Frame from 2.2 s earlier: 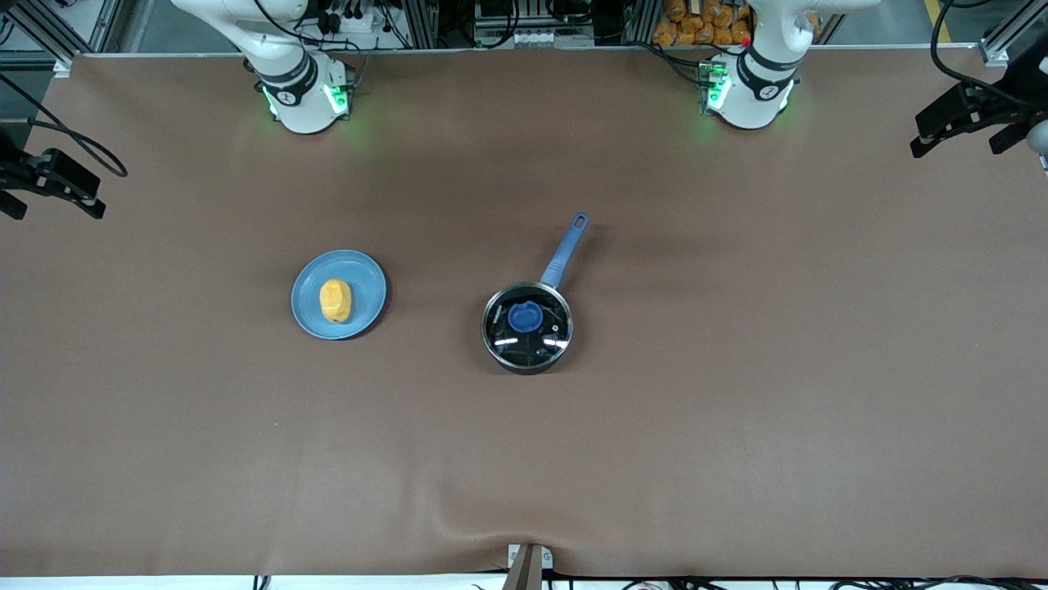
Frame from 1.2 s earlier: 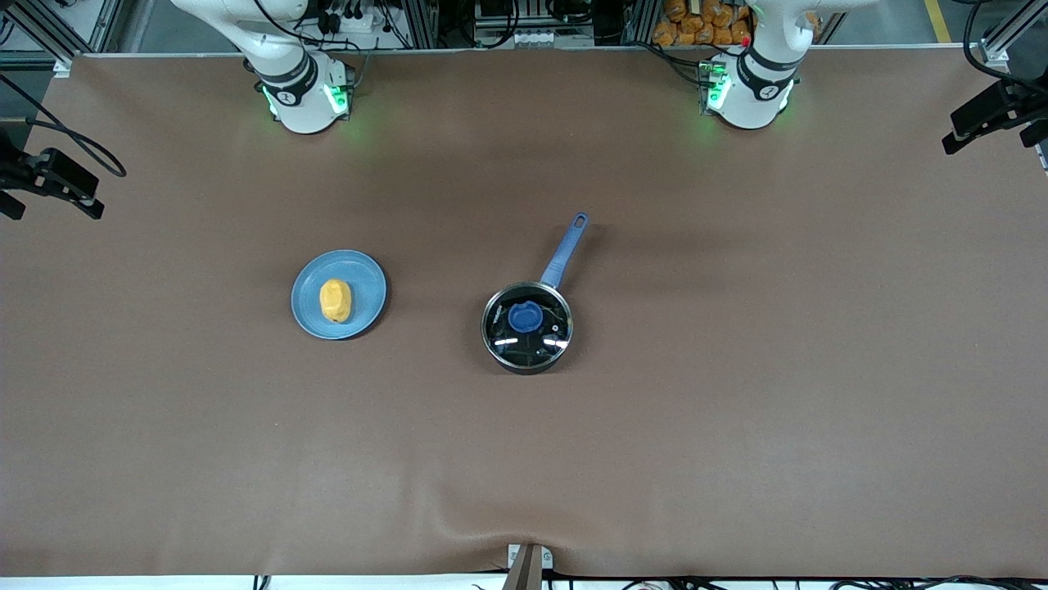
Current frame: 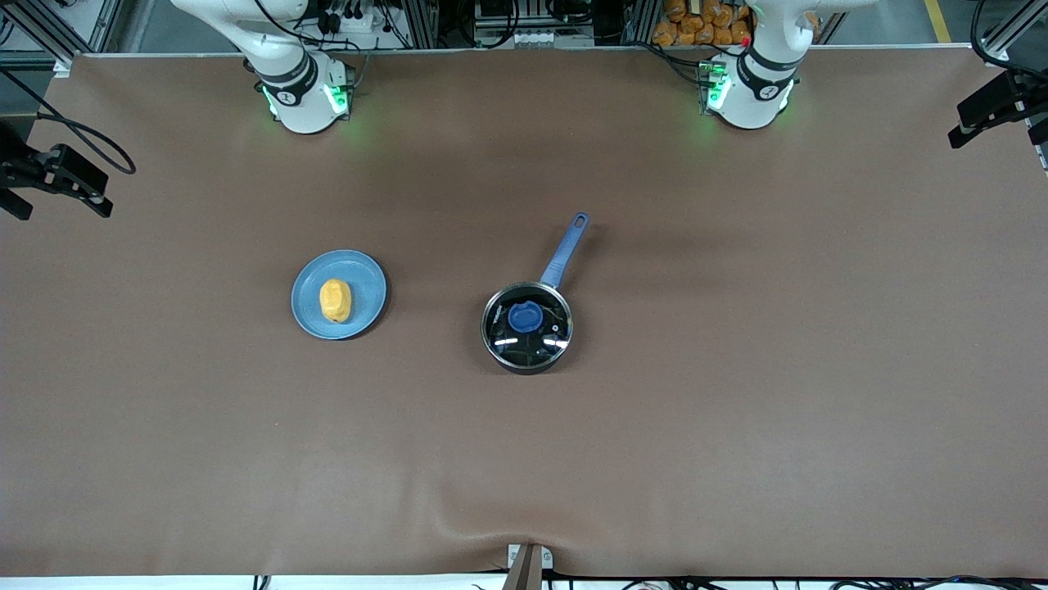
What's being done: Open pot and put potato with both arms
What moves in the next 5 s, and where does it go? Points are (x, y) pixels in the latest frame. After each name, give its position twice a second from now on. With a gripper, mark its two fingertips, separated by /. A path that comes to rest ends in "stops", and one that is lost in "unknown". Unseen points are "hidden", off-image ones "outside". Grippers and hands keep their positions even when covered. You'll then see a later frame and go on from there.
robot's left gripper: (954, 143)/(1028, 138) (931, 143)/(1001, 143) (933, 142)/(1003, 143) (935, 141)/(1005, 142) (934, 140)/(1004, 141) (934, 139)/(1004, 140) (928, 139)/(999, 141) (803, 181)/(870, 184) (659, 247)/(718, 249) (567, 262)/(622, 262) (532, 291)/(584, 289)
robot's right gripper: (33, 214)/(107, 211) (79, 218)/(152, 209) (103, 230)/(173, 220) (77, 229)/(148, 222) stops

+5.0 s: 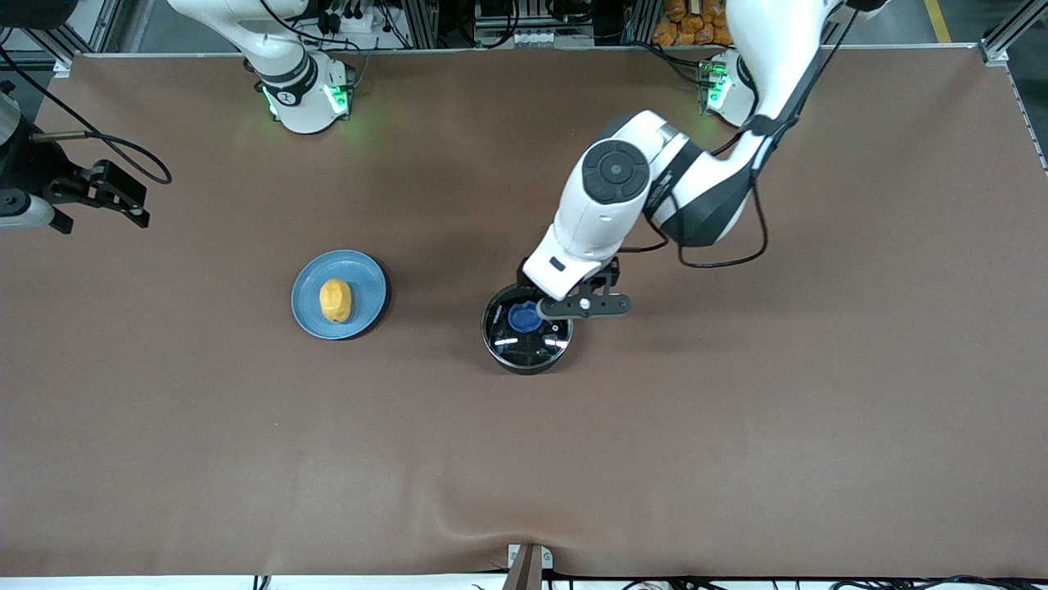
glass lid with blue knob: (527, 326) (527, 326) (527, 326) (527, 326) (524, 327) (532, 328) (557, 329) (583, 329) (654, 335) (751, 343) (758, 340)
robot's left gripper: (533, 290)/(584, 289) (508, 291)/(556, 287) (504, 305)/(552, 300) (498, 320)/(545, 316) (499, 325)/(542, 321) (505, 326)/(536, 323) (507, 323)/(537, 320) (539, 328)/(571, 322) (649, 346)/(682, 341) (738, 353)/(768, 349) (749, 348)/(775, 345)
robot's right gripper: (73, 227)/(144, 222) (73, 228)/(144, 222) (73, 228)/(144, 222) (74, 228)/(144, 223) (74, 229)/(145, 223) (75, 229)/(145, 223) (74, 229)/(145, 223) (76, 229)/(146, 224) (121, 250)/(183, 243) (166, 271)/(221, 264) (229, 286)/(279, 282)

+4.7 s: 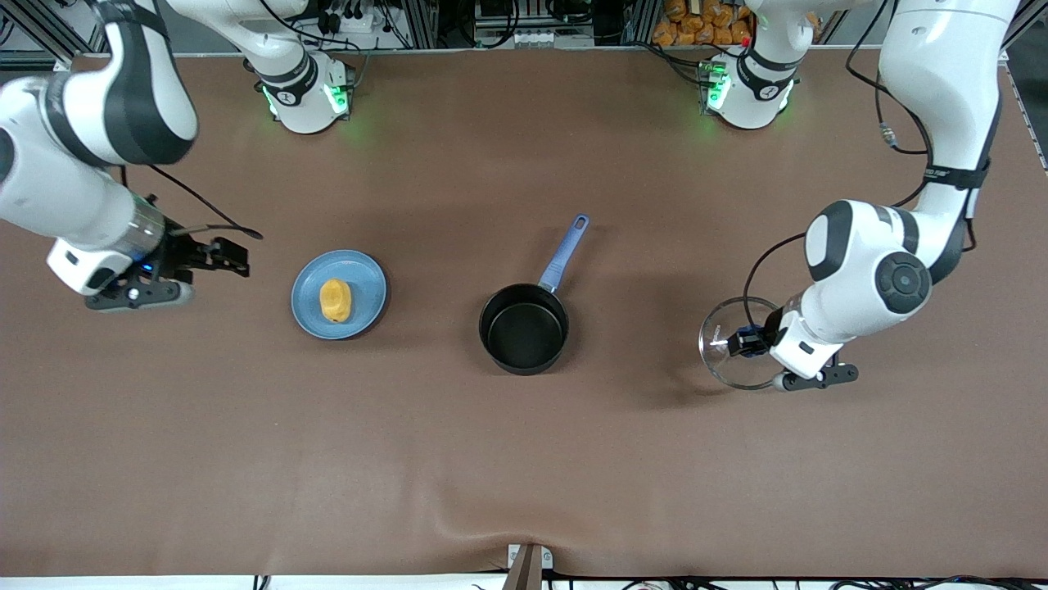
glass lid with blue knob: (745, 343) (768, 338) (758, 344) stops
yellow potato: (336, 300) (336, 300) (336, 300) (336, 300) (336, 300) (336, 300) (334, 301) (376, 298) (431, 294) (485, 290) hidden
robot's left gripper: (735, 352)/(763, 348) (758, 345)/(784, 343) (754, 345)/(784, 343) (778, 337)/(825, 334) (821, 261)/(880, 256) (851, 233)/(918, 232) (876, 206)/(947, 204) (920, 189)/(992, 183) (920, 187)/(992, 182) (916, 189)/(987, 185) (908, 197)/(979, 193)
robot's right gripper: (190, 277)/(242, 270) (245, 286)/(292, 282) (270, 296)/(315, 293) (291, 301)/(334, 298) (307, 304)/(349, 300) (312, 306)/(353, 303) (323, 306)/(347, 304) (306, 298)/(333, 296) (345, 275)/(377, 274) (466, 289)/(496, 291) (490, 330)/(517, 332)

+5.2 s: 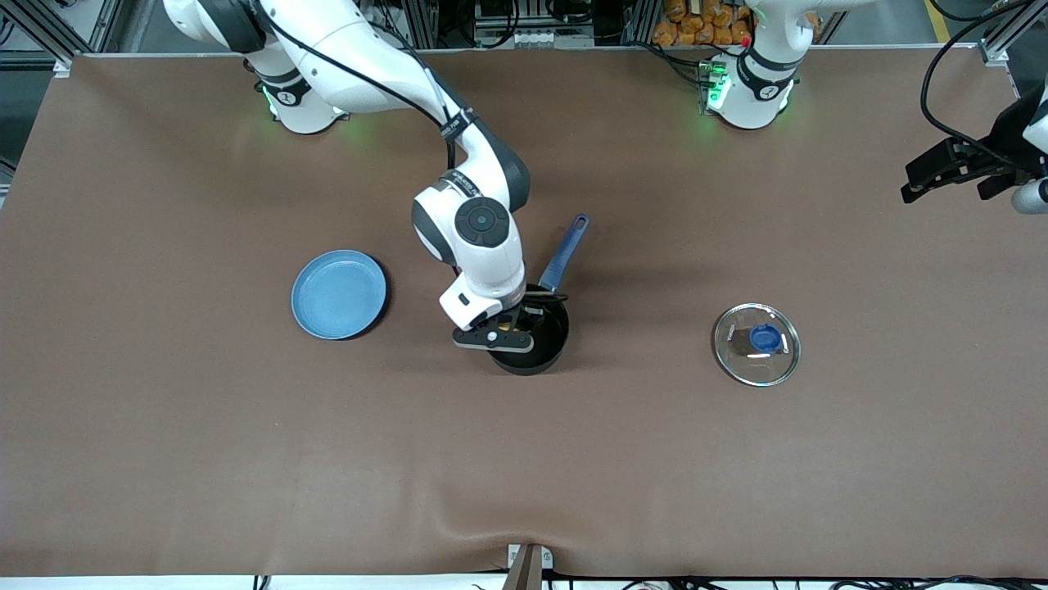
robot's right gripper: (495, 332)/(522, 334) (513, 330)/(538, 332) (507, 331)/(544, 334) (499, 337)/(545, 342) (433, 300)/(488, 309) (273, 257)/(339, 259) (83, 228)/(154, 227) (20, 199)/(90, 197) (47, 201)/(114, 197) (42, 200)/(111, 195) (30, 198)/(102, 195)

